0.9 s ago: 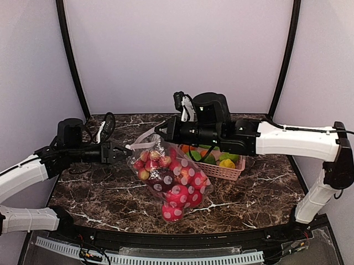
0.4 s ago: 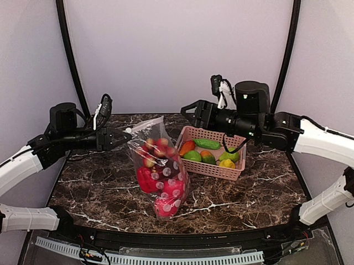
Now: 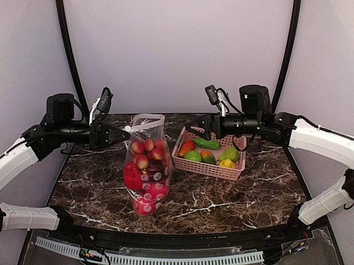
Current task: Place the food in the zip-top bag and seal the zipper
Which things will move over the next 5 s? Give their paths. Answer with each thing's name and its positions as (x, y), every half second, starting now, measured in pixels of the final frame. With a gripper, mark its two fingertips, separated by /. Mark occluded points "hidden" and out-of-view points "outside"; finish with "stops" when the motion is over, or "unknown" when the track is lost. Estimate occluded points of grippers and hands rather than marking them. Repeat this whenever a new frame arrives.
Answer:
clear polka-dot zip-top bag of red fruit: (148, 164) (146, 168) (145, 171) (144, 172) (149, 165) (165, 167) (163, 175) (160, 178) stops
robot's left gripper: (129, 136)/(129, 136) (125, 151)/(125, 151) (122, 155)/(122, 155) (122, 155)/(122, 156) (115, 149)/(115, 149) (128, 145)/(128, 145) (130, 150)/(130, 150) (130, 152)/(130, 152) stops
robot's right gripper: (187, 127)/(198, 124) (178, 123)/(186, 122) (164, 123)/(171, 123) (163, 129)/(165, 129) (178, 123)/(178, 123) (199, 132)/(199, 132) (167, 129)/(174, 121) (124, 146)/(127, 140) (124, 147)/(126, 144) (127, 147)/(128, 145) (127, 148)/(128, 145)

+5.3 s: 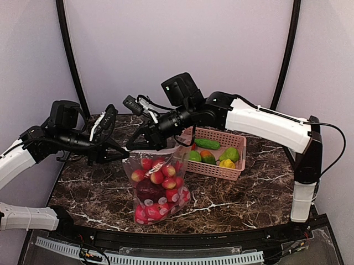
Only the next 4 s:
clear polka-dot zip-top bag of red fruit: (158, 179) (158, 178) (157, 176) (155, 173) (152, 171) (151, 170) (151, 170) (155, 166) (154, 164)
robot's left gripper: (128, 154)/(128, 154) (126, 150)/(126, 150) (122, 144)/(122, 144) (119, 140)/(119, 141) (114, 138)/(114, 138) (113, 138)/(113, 138) (113, 140)/(113, 140) (103, 136)/(117, 144) (79, 139)/(97, 138)
robot's right gripper: (127, 148)/(128, 147) (132, 145)/(133, 144) (149, 142)/(149, 141) (167, 142)/(167, 141) (180, 144)/(180, 143) (189, 146)/(189, 145) (190, 148)/(191, 146) (193, 137)/(212, 131) (247, 130)/(266, 136)

